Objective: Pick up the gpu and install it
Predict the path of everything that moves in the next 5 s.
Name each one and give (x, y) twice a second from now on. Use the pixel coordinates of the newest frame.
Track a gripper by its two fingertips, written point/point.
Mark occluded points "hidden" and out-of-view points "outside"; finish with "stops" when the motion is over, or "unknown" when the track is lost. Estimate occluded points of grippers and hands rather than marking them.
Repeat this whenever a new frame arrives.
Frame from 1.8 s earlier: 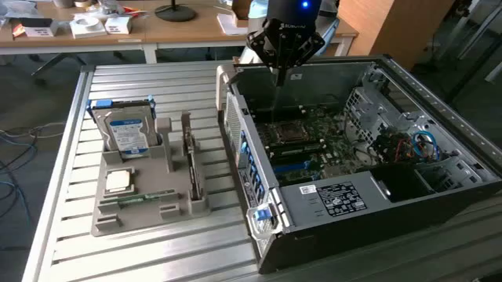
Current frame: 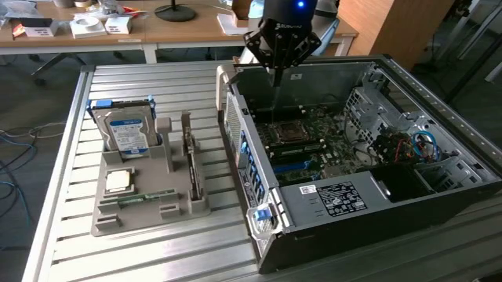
gripper: (274, 83)/(274, 83) (267, 84)/(267, 84) (259, 85)/(259, 85) (250, 85)/(250, 85) (241, 86)/(241, 86) (232, 87)/(231, 87) (221, 88)/(220, 88) (211, 89)/(211, 89) (203, 91)/(202, 91) (195, 92)/(194, 92) (194, 92)/(193, 92)

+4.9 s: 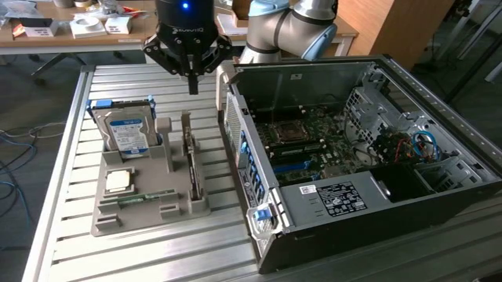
gripper: (194, 92)/(193, 92) (194, 92)/(193, 92) (194, 93)/(193, 93) (194, 97)/(194, 97) (195, 100)/(194, 100) (195, 104)/(195, 104) (195, 108)/(194, 108) (190, 109)/(190, 109) stops

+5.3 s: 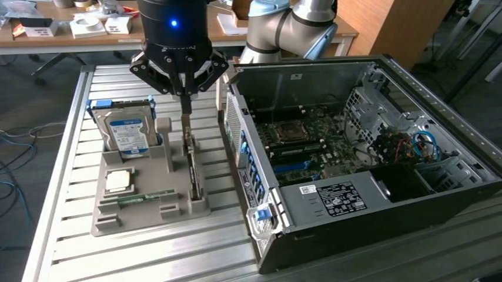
gripper: (187, 110)/(186, 110) (187, 110)/(186, 110) (187, 110)/(186, 111) (195, 110)/(178, 111) (199, 109)/(174, 111) (199, 111)/(174, 112) (199, 115)/(175, 117) (199, 119)/(176, 121) (200, 123)/(176, 125) (200, 127)/(177, 129) (200, 131)/(177, 132)

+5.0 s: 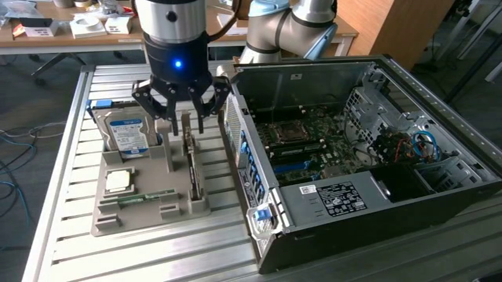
gripper: (200, 131)/(177, 132) (200, 134)/(178, 136) (200, 137)/(178, 138) (200, 140)/(179, 142) (201, 143)/(179, 145) (201, 147)/(179, 149) (201, 150)/(180, 152) (201, 152)/(180, 154) (201, 155)/(181, 157) (201, 158)/(181, 160) (201, 160)/(181, 162)

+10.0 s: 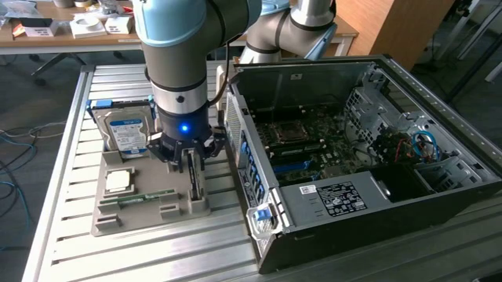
graphics card: (192, 167) (192, 167) (191, 167) (191, 167) (191, 167) (191, 166) (191, 166) (191, 164) (191, 161) (191, 157) (190, 151)
gripper: (202, 168)/(182, 170) (198, 168)/(186, 170) (197, 169)/(188, 170) (197, 169)/(188, 170) (196, 169)/(188, 170) (196, 169)/(188, 170) (196, 168)/(188, 169) (196, 165)/(188, 166) (196, 162)/(187, 163) (196, 157)/(187, 158) (195, 151)/(186, 152)

